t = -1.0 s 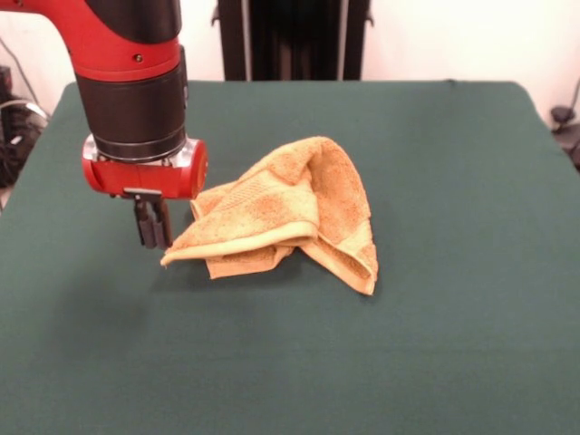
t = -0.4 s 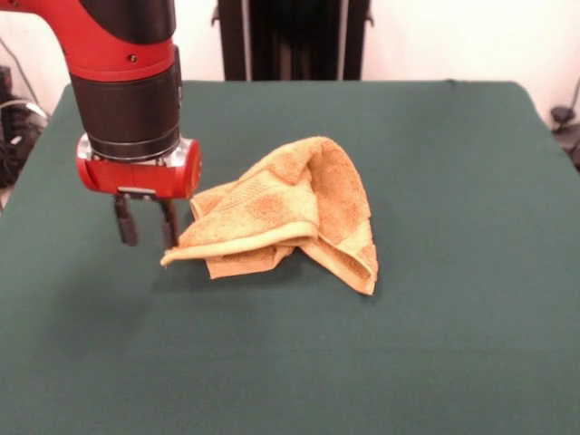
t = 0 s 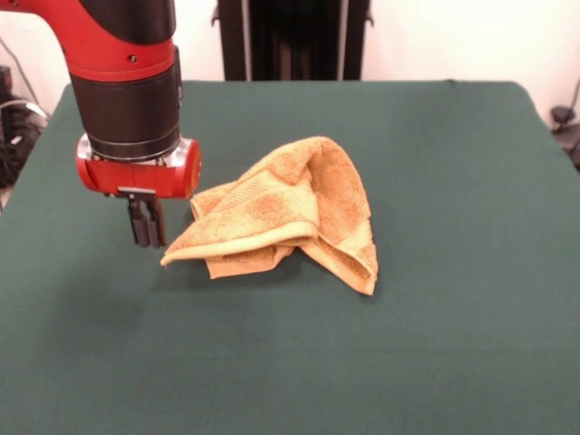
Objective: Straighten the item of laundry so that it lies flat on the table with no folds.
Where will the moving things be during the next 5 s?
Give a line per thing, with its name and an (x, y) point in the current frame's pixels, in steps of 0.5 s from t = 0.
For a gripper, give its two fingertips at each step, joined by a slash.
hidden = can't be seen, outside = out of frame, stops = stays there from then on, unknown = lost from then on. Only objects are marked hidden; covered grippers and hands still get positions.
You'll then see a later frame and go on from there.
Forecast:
gripper: (151, 243)/(151, 243) (162, 219)/(162, 219) (194, 160)/(194, 160) (225, 146)/(225, 146) (273, 149)/(273, 149) (291, 149)/(286, 150) (312, 150)/(267, 151) (318, 146)/(274, 147) (337, 144)/(292, 146) (379, 157)/(335, 159) (369, 159)/(328, 160)

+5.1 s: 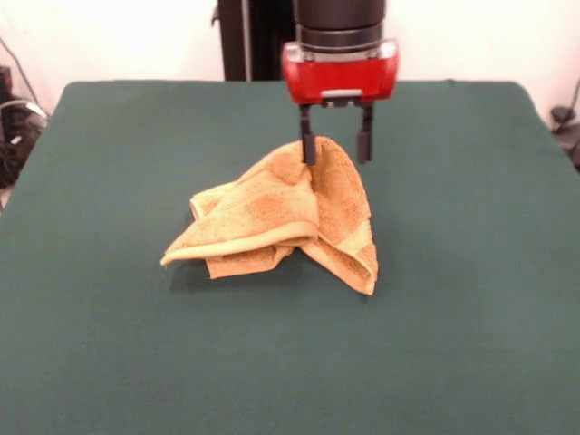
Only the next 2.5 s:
gripper: (362, 158)/(321, 159) (292, 160)/(256, 160) (311, 184)/(276, 184) (330, 179)/(296, 180) (320, 176)/(286, 176) (314, 174)/(281, 174)

